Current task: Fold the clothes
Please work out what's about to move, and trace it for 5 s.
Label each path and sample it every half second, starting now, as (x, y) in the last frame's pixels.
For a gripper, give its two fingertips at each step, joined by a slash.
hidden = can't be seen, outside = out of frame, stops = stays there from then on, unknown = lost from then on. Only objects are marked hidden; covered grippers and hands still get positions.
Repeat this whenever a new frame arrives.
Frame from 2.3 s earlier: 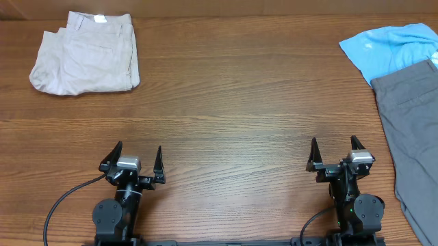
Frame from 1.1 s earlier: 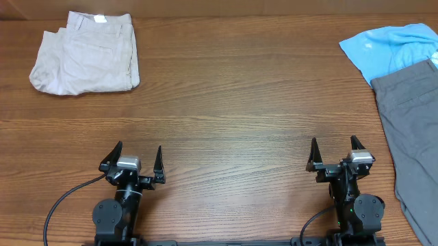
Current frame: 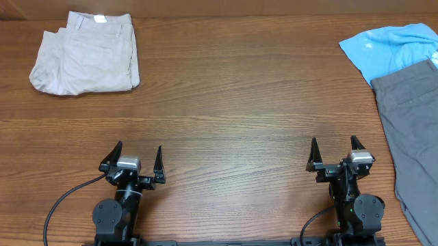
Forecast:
robot's right gripper: (314, 139)/(351, 137) (314, 139)/(351, 137) (314, 139)/(351, 137) (299, 146)/(334, 135) (273, 177)/(298, 146) (272, 191)/(294, 153) (281, 179)/(304, 145) (303, 174)/(334, 134) (292, 101)/(318, 83) (294, 84)/(320, 76) (333, 54)/(371, 65)

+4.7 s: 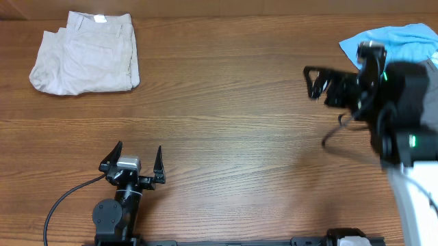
gray shorts: (420, 142) (420, 142) (420, 142) (420, 142) (420, 142) (420, 142) (420, 142) (420, 142) (423, 140) (430, 134) (390, 130)
robot's right gripper: (308, 68)/(341, 75) (361, 50)/(401, 61) (370, 78)/(406, 84) (367, 92)/(400, 97) (367, 92)/(396, 96) (382, 96)/(401, 100) (388, 97)/(394, 99) (389, 96)/(393, 97) (397, 89)/(400, 90) (420, 74)/(422, 76) (366, 46)/(368, 47)

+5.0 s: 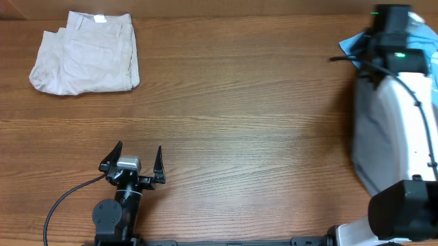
gray shorts: (390, 130) (311, 109) (271, 122) (242, 131) (233, 133) stops
robot's left gripper: (122, 143)/(159, 147) (122, 143)/(159, 147) (122, 143)/(159, 147) (122, 143)/(159, 147) (122, 143)/(159, 147) (122, 143)/(159, 147) (122, 143)/(159, 147) (124, 143)/(160, 146) (120, 137)/(159, 146) (111, 126)/(148, 124) (105, 130)/(132, 123)
robot's right gripper: (366, 46)/(368, 47) (252, 60)/(255, 60) (183, 108)/(188, 108) (162, 118)/(191, 116) (269, 83)/(304, 94) (304, 106)/(333, 120) (302, 102)/(329, 115) (304, 103)/(332, 116) stops

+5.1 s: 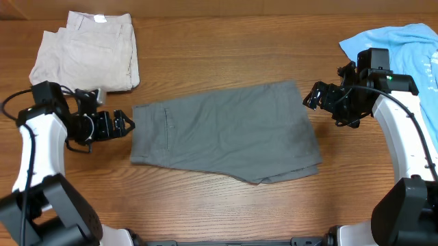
gray shorts: (233, 133) (233, 133) (233, 133) (233, 133) (233, 133) (233, 133) (233, 133) (233, 133) (229, 132) (210, 132) (191, 131)
robot's left gripper: (109, 132)/(134, 125) (122, 141)/(143, 134) (118, 133)/(140, 126) (122, 131)/(143, 123) (135, 134)/(152, 128) (141, 134)/(155, 129) (133, 132)/(152, 125) (133, 132)/(150, 127) (148, 133)/(155, 130) (147, 138)/(148, 138) (115, 121)/(116, 121)

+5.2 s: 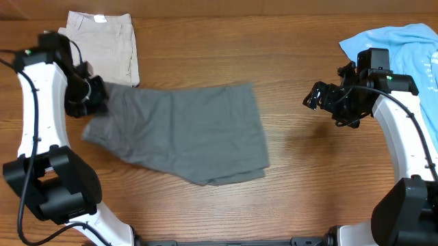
gray shorts: (183, 131) (195, 130) (205, 130) (206, 130) stops
robot's left gripper: (104, 108)/(104, 108) (145, 91)/(145, 91) (188, 88)/(189, 88) (210, 98)/(210, 98) (216, 103)/(227, 104) (208, 98)/(235, 99) (232, 79)/(232, 79) (241, 93)/(241, 93) (241, 93)/(242, 93) (227, 120)/(227, 120) (230, 145)/(230, 145)

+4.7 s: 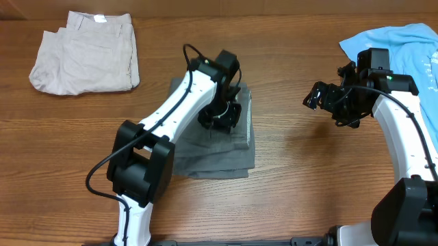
gray shorts: (209, 130) (210, 130) (210, 131) (210, 131) (210, 131) (210, 131) (222, 132) (226, 133) (206, 110) (181, 81) (166, 64)
robot's left gripper: (228, 132)/(228, 132) (233, 150)/(233, 150) (211, 119)/(241, 123) (149, 107)/(175, 101) (147, 124)/(168, 115) (157, 127)/(174, 117) (191, 123)/(202, 118) (197, 125)/(197, 125) (180, 88)/(181, 88) (156, 62)/(156, 62) (139, 46)/(139, 46)

